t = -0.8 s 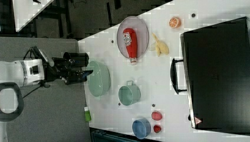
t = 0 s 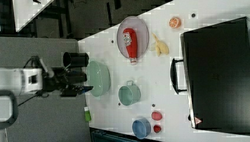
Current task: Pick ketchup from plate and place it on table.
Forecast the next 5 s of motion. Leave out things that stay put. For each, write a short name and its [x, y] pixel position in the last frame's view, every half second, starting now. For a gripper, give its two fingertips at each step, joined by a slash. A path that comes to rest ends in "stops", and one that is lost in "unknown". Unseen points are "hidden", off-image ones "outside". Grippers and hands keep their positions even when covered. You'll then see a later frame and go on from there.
red plush ketchup bottle: [130, 44] [130, 44] [130, 44] [130, 44] [130, 44] [129, 45] [128, 45] [126, 46] [131, 57] [138, 70] [145, 84]
black robot gripper: [93, 87]/[85, 77] [108, 76]/[103, 72] [121, 64]/[118, 64] [129, 55]/[125, 55] [137, 50]/[131, 49] [137, 48]/[131, 48] [135, 47]/[129, 47] [133, 46]/[128, 45] [138, 58]/[133, 57] [144, 73]/[139, 71] [150, 87]/[145, 86]

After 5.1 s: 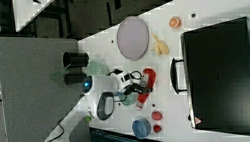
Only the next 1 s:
red plush ketchup bottle: [146, 87] [149, 87] [153, 87]
black robot gripper: [152, 91]/[146, 89] [150, 88]/[144, 88] [148, 85]/[142, 87]

